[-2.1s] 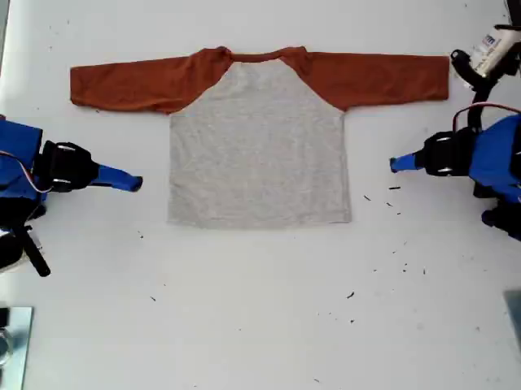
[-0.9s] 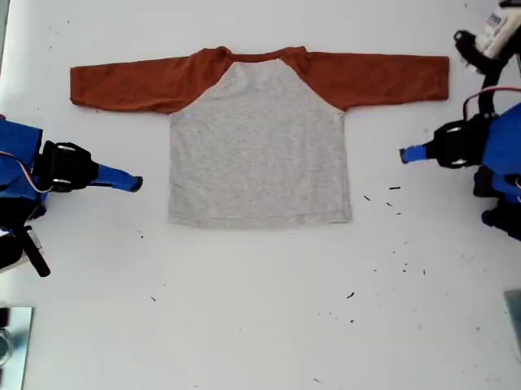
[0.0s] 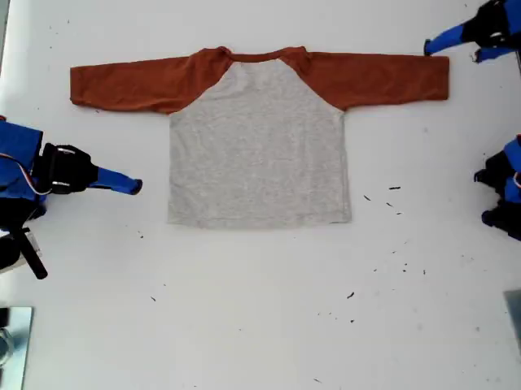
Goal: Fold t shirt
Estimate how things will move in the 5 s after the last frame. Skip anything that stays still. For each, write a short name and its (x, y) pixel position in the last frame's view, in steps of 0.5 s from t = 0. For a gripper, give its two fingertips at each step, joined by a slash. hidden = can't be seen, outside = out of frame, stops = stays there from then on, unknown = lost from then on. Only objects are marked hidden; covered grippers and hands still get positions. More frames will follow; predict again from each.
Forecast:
grey shirt with rust sleeves: (259, 130) (265, 128) (280, 124) (281, 123) (266, 128) stops
robot's left gripper: (137, 193)/(137, 193) (137, 193)/(137, 193) (137, 193)/(137, 193) (137, 193)/(137, 193) (137, 193)/(137, 193) (137, 193)/(137, 193) (137, 193)/(137, 193) (137, 187)/(137, 187) (137, 137)/(140, 137) (117, 81)/(143, 73) (107, 78)/(133, 67)
robot's right gripper: (472, 43)/(516, 48) (451, 71)/(484, 71) (452, 61)/(457, 61) (456, 33)/(460, 33) (317, 70)/(320, 69) (272, 108)/(302, 93) (405, 114)/(409, 114) (411, 140)/(414, 140) (406, 133)/(409, 133) stops

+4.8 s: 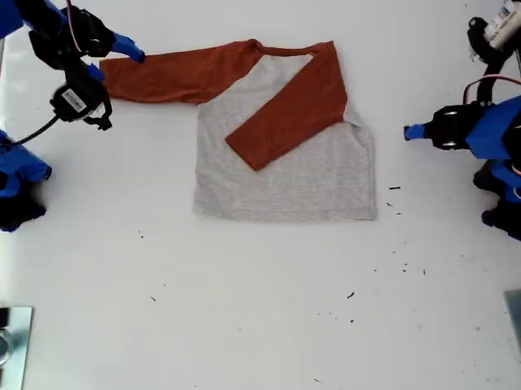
grey shirt with rust sleeves: (264, 130) (264, 130) (264, 131) (264, 131) (264, 132) (282, 138) stops
robot's left gripper: (114, 77)/(141, 67) (91, 77)/(114, 66) (120, 93)/(140, 85) (119, 95)/(120, 95) (135, 69)/(135, 68) (258, 149)/(258, 149) (249, 122)/(267, 128) (151, 167)/(152, 167) (138, 169)/(138, 169) (182, 207)/(204, 213) (199, 206)/(222, 211)
robot's right gripper: (404, 131)/(407, 131) (403, 133)/(406, 133) (403, 133)/(406, 133) (403, 132)/(406, 132) (403, 133)/(406, 132) (403, 133)/(406, 133) (403, 133)/(406, 133) (403, 133)/(406, 133) (403, 144)/(406, 143) (391, 152)/(419, 145) (362, 178)/(388, 172)

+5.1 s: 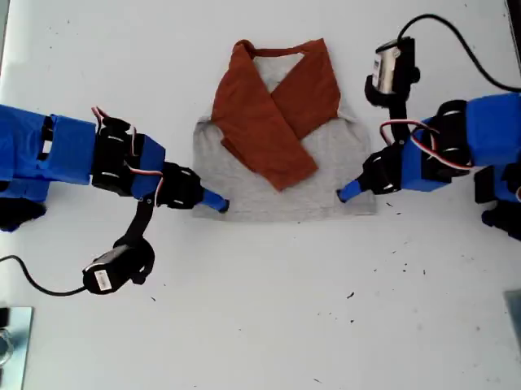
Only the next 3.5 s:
grey shirt with rust sleeves: (282, 139) (284, 137) (288, 158) (277, 126) (262, 82) (263, 80) stops
robot's left gripper: (199, 205)/(222, 210) (212, 203)/(214, 204) (223, 217)/(224, 217) (224, 200)/(225, 200) (193, 61)/(209, 53) (147, 34)/(150, 31) (157, 161)/(158, 161) (140, 178)/(141, 177)
robot's right gripper: (363, 182)/(388, 176) (361, 192)/(367, 191) (353, 203)/(357, 202) (331, 163)/(334, 162) (325, 36)/(349, 41) outside/(447, 6) (408, 116)/(411, 117) (402, 146)/(405, 147)

